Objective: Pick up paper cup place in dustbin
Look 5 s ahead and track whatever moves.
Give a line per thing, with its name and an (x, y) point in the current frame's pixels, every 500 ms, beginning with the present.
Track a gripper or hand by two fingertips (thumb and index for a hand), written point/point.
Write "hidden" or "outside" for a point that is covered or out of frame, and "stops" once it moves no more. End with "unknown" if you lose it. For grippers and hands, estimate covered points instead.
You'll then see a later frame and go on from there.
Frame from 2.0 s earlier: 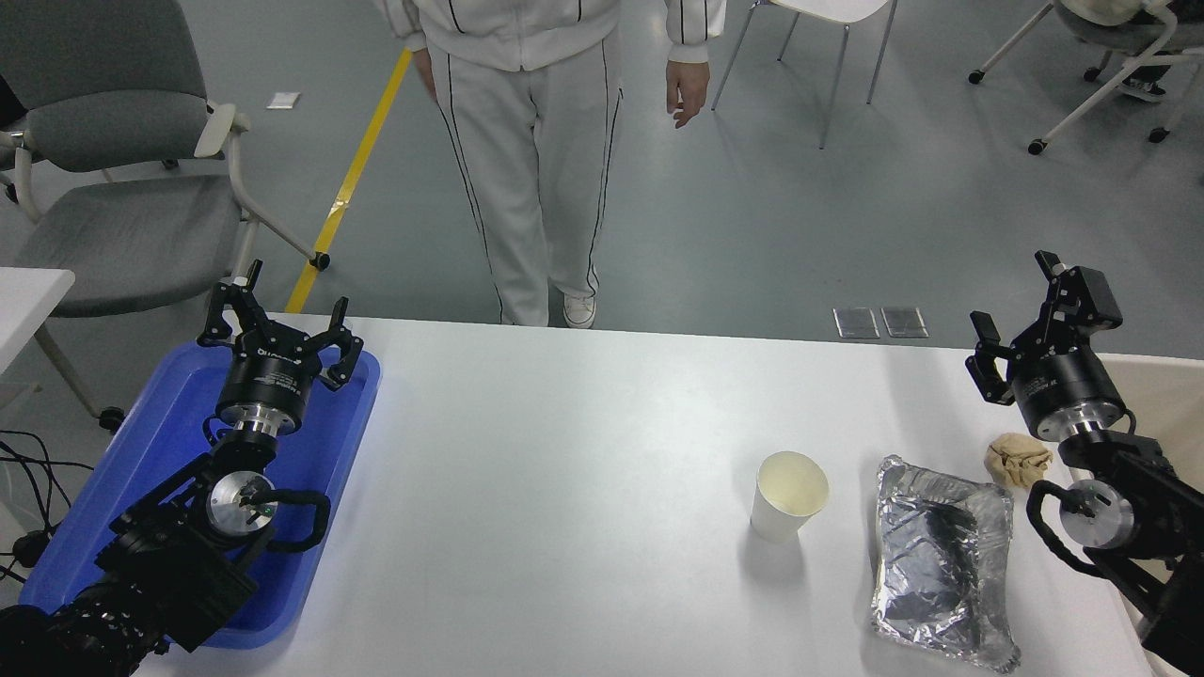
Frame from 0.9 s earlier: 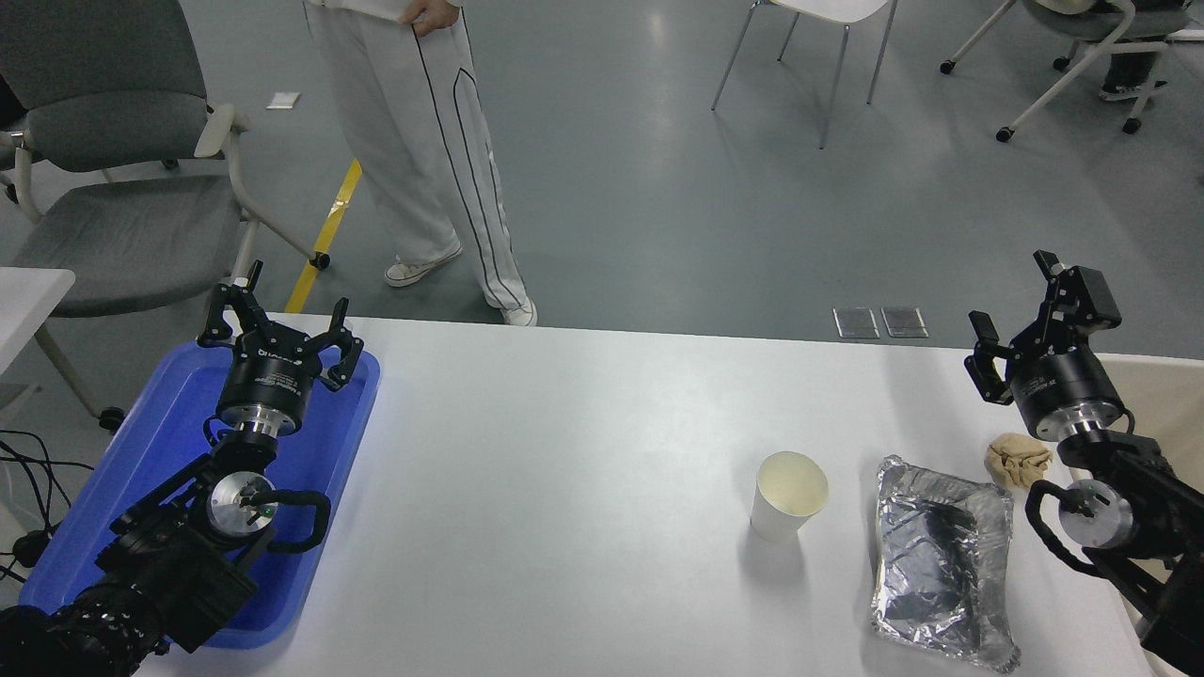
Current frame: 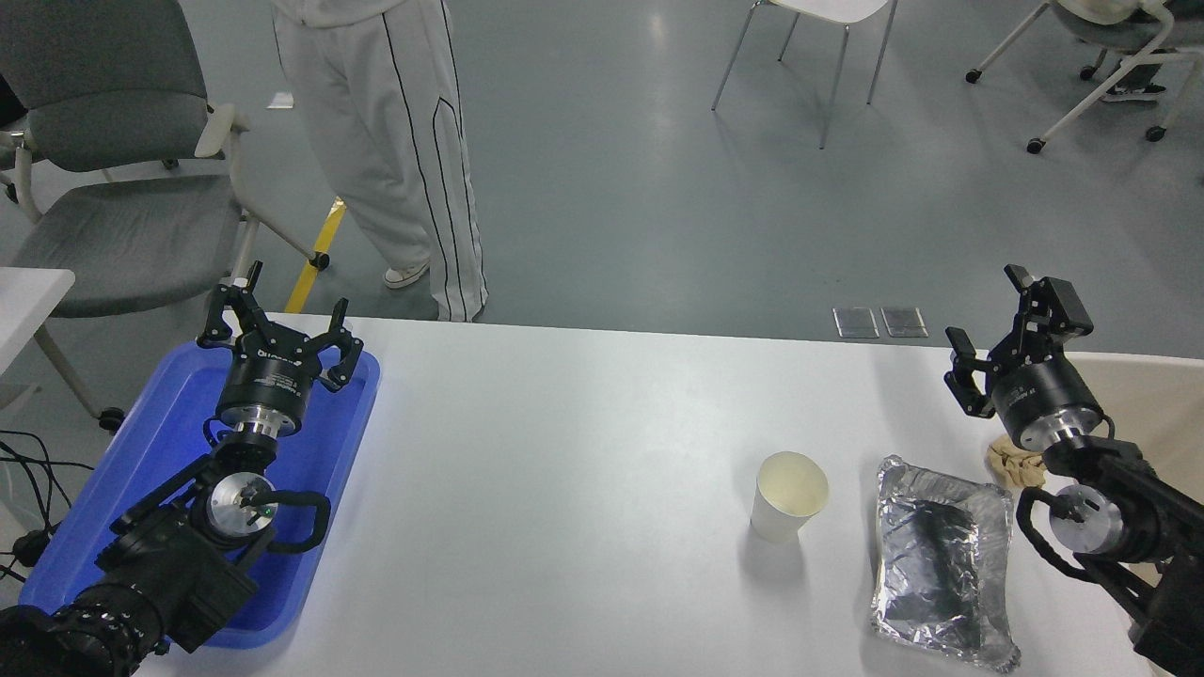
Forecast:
left hand: outside outside outside outside outside outside (107, 90)/(100, 107) outside outside (128, 137)/(122, 154) (176, 126)/(177, 140)
robot's right gripper: (1008, 268)/(953, 325) (979, 297)/(949, 363) (970, 312)/(970, 383) (947, 339)/(989, 400) (930, 357)/(1005, 399) (920, 317)/(1019, 334) (918, 299)/(1025, 299) (932, 321)/(1044, 312) (890, 363)/(991, 357) (834, 416)/(921, 415) (796, 463)/(873, 459)

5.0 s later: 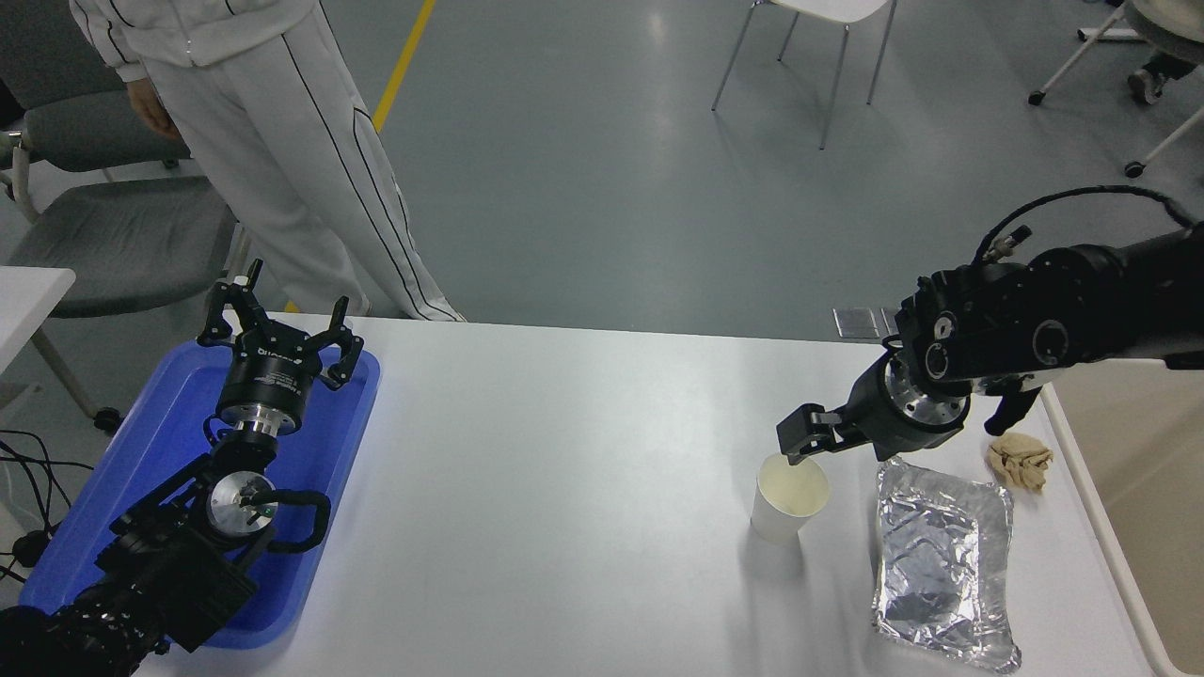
white paper cup: (788, 495) (788, 495) (787, 495) (785, 492) (788, 479) (827, 432) (877, 350) (908, 304) (975, 303) (1104, 344) (1197, 404)
left hand: (177, 126)/(179, 139) (184, 131)/(188, 146) (170, 142)/(171, 160) (118, 165)/(103, 191) (68, 173)/(55, 195) (41, 164)/(30, 182) outside outside (28, 117)/(19, 135) outside outside
right hand: outside outside outside outside outside outside (278, 17)/(310, 23) (252, 28)/(292, 33) (184, 53)/(235, 51) (54, 67)/(97, 55) (93, 53)/(134, 55)
robot's right gripper: (796, 464)/(873, 461) (788, 489)/(858, 487) (801, 492)/(834, 491) (814, 501)/(814, 501) (818, 486)/(818, 486) (862, 436)/(862, 436) (920, 348)/(920, 348) (948, 295)/(948, 295) (1025, 302)/(1025, 302) (1157, 347)/(1157, 347) outside

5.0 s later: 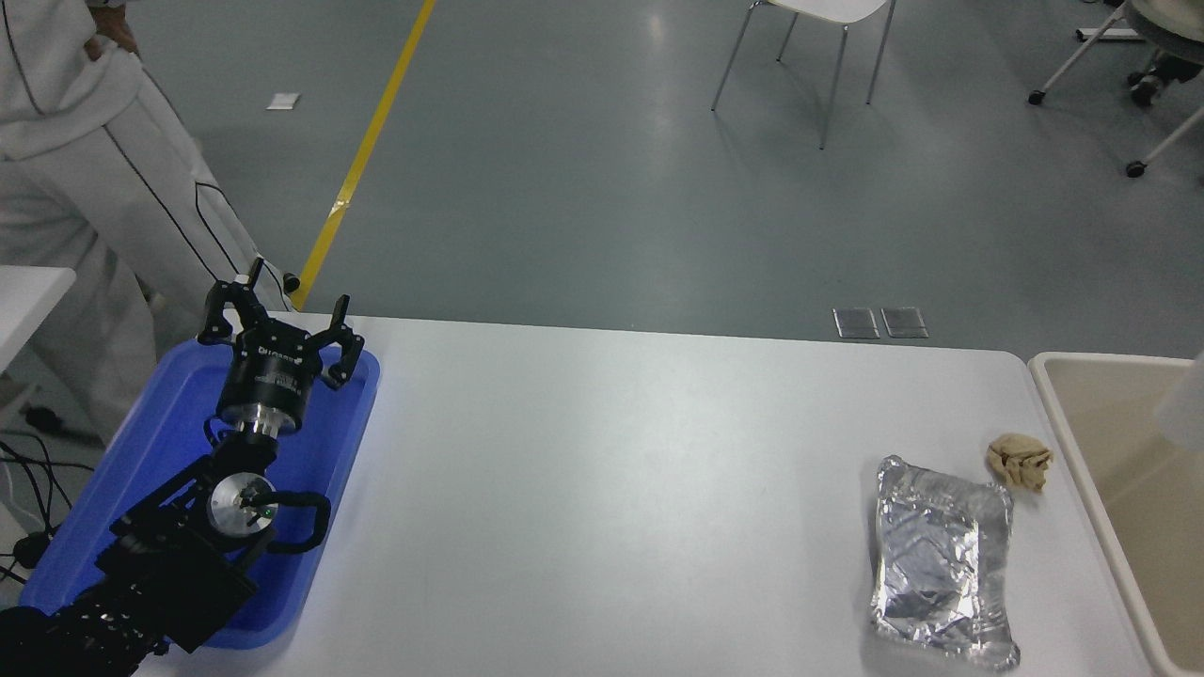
white paper cup: (1197, 402) (1199, 464) (1197, 489) hidden hidden hidden hidden hidden hidden hidden hidden
right hand: (92, 53)/(134, 55) (138, 113)/(168, 121) (165, 179)/(186, 193) (160, 147)/(175, 152) (191, 124)/(215, 139) (185, 128)/(199, 144) (157, 154)/(171, 172) (119, 195)/(132, 212) (109, 212)/(121, 229) (113, 227)/(125, 242) (124, 223)/(136, 248)
robot's right gripper: outside outside outside outside outside outside outside outside outside (1187, 443)/outside (1147, 403)/outside

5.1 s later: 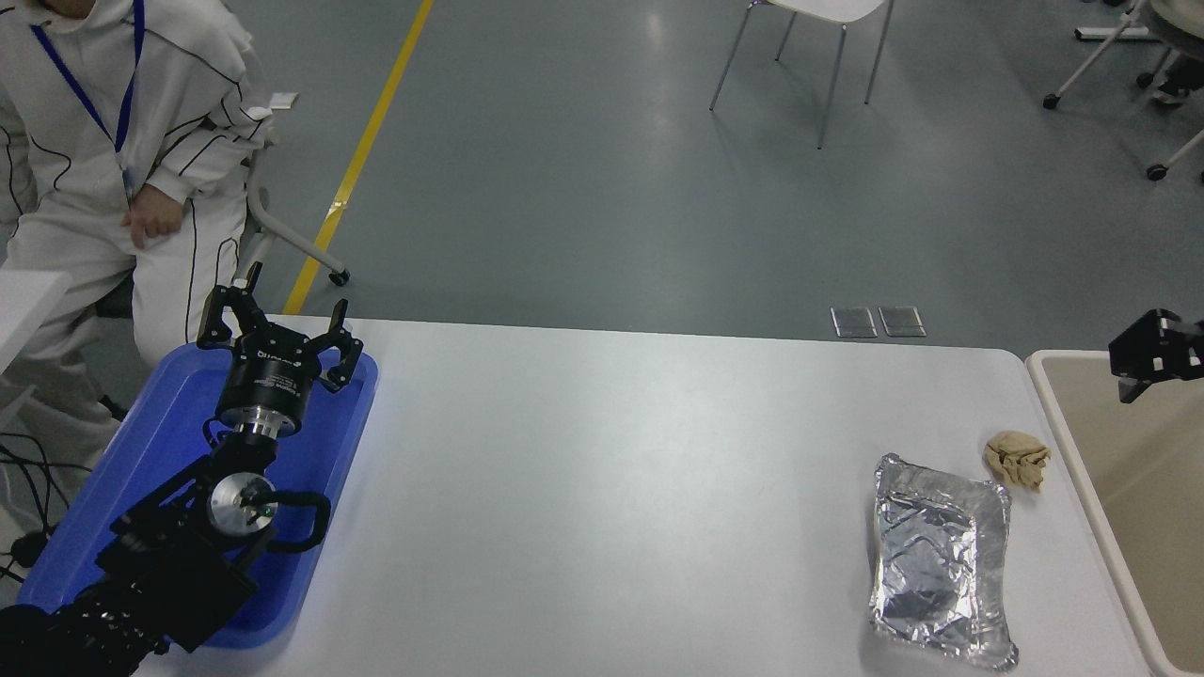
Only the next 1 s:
right hand: (126, 220)/(139, 248) (148, 229)/(163, 256) (158, 231)/(173, 259)
robot's right gripper: (1133, 395)/outside (1013, 352)/(1126, 347) (950, 316)/(1057, 300)

